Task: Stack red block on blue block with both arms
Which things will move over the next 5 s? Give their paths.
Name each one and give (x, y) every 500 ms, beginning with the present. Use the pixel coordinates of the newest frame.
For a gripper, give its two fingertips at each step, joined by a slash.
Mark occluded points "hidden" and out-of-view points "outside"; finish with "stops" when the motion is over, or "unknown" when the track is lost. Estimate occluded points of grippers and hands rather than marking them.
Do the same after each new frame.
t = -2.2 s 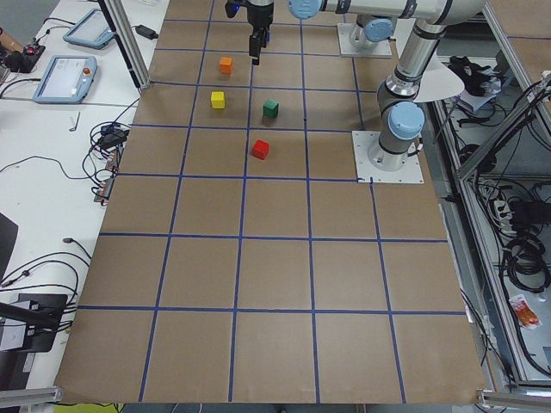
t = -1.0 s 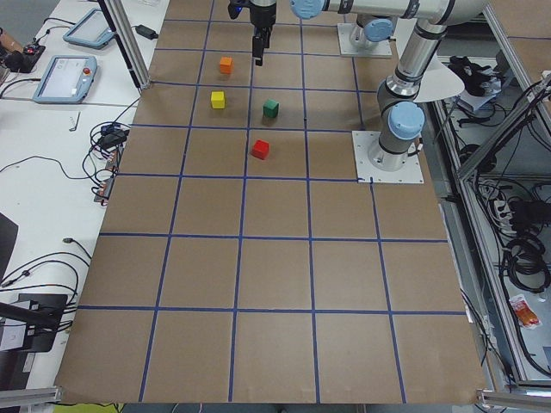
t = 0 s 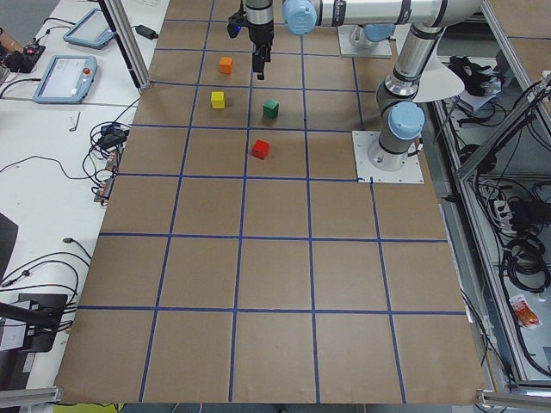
red block: (260, 150) (260, 150) (260, 150) (260, 150) (260, 150) (260, 150) (259, 147) (256, 138) (247, 103) (243, 83) (246, 82)
robot's left gripper: (260, 84)/(266, 67) (260, 114)/(265, 96) (263, 135)/(269, 118) (263, 150)/(271, 133) (262, 156)/(270, 140) (258, 158)/(265, 144) (258, 157)/(263, 147) (254, 143)/(259, 134) (242, 102)/(244, 92) (244, 86)/(245, 77) (249, 87)/(249, 79)

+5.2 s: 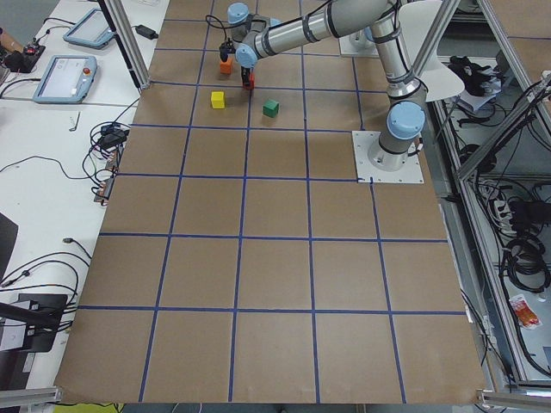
red block: (248, 81) (248, 82) (248, 83) (248, 83) (248, 83) (248, 83) (248, 83) (248, 83) (248, 83) (248, 78) (246, 55)
robot's left gripper: (249, 87)/(250, 78) (241, 83)/(242, 69) (236, 78)/(238, 62) (245, 69)/(248, 52) (249, 66)/(255, 50) stops
robot's right gripper: outside outside outside (257, 1)/outside (249, 31)/(247, 18) (251, 56)/(247, 44) (252, 76)/(248, 63) (253, 84)/(247, 71) (253, 88)/(247, 75) (252, 89)/(247, 79) (249, 80)/(246, 73)

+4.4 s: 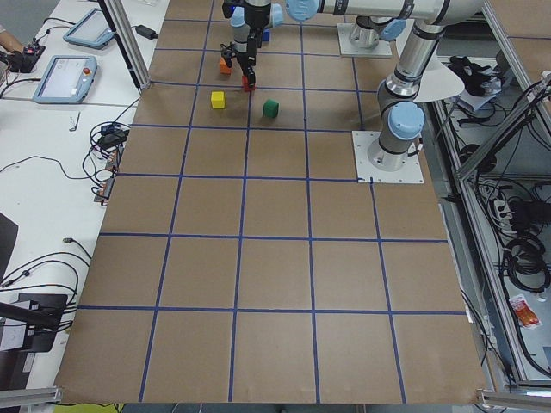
red block: (248, 83) (247, 59) (245, 35) hidden hidden hidden hidden hidden (266, 24) stops
robot's right gripper: (252, 89)/(247, 78) (249, 84)/(246, 77) (245, 52)/(243, 45) (249, 22)/(250, 16) (258, 18)/(259, 11) (262, 23)/(263, 16) (266, 26)/(266, 19) stops

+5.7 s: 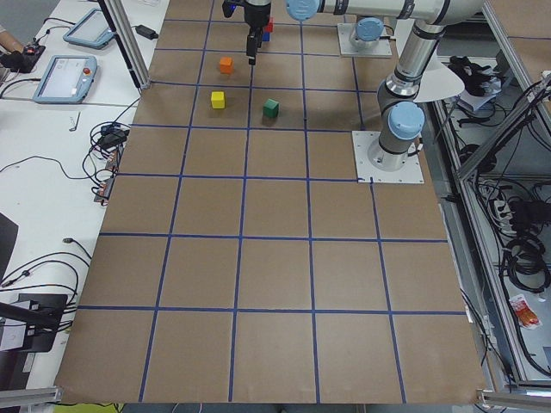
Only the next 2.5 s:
robot's right gripper: (268, 28)/(268, 19) (264, 13)/(264, 2) outside outside outside outside

